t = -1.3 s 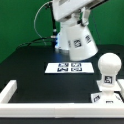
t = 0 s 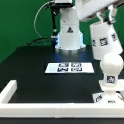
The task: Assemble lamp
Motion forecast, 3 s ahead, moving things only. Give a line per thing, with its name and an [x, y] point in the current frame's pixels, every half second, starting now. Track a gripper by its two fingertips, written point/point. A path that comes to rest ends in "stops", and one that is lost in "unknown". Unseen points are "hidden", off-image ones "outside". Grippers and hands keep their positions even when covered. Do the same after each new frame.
white lamp shade: [105, 41] [86, 38] [105, 40] [115, 51] [112, 62] [111, 66] [110, 68]
white lamp bulb: [111, 68] [111, 68] [115, 67] [113, 64] [112, 64] [112, 64] [111, 64]
white lamp base: [110, 96] [110, 96] [111, 94] [110, 92] [110, 93] stops
gripper: [107, 25]/[108, 24] [90, 20]/[91, 19] [113, 10]/[115, 9] [122, 33]/[123, 32] [118, 43]/[120, 43] [108, 41]/outside [103, 31]/outside

